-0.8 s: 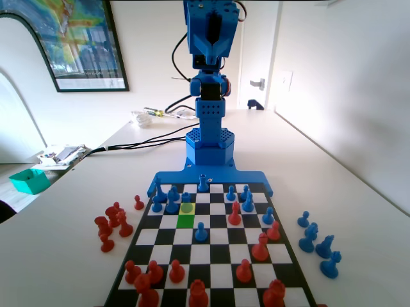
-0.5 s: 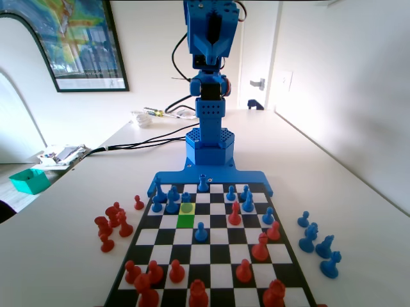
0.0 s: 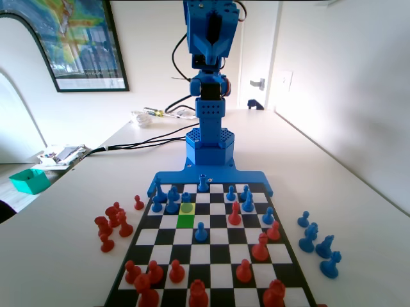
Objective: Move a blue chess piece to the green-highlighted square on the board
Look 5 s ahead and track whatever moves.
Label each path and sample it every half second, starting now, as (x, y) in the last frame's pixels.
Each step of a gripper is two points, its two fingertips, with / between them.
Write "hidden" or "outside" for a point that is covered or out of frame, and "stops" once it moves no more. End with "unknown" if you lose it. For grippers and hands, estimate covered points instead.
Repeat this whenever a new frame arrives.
gripper: (211, 84)/(211, 84) (211, 104)/(211, 104) (210, 153)/(210, 153) (195, 168)/(195, 168) (180, 192)/(187, 195) (188, 201)/(197, 206) (186, 208)/(195, 213) (188, 210)/(197, 214) (187, 214)/(195, 217) (185, 215)/(188, 216) (187, 213)/(190, 215)

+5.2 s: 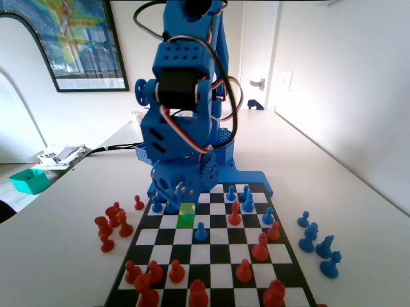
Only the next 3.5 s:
gripper: (188, 219)/(190, 221) (187, 228)/(190, 231) (184, 230)/(194, 240) (178, 204)/(182, 209) (175, 126)/(175, 126) (187, 108)/(187, 108) (203, 103)/(203, 103) (210, 88)/(210, 88)

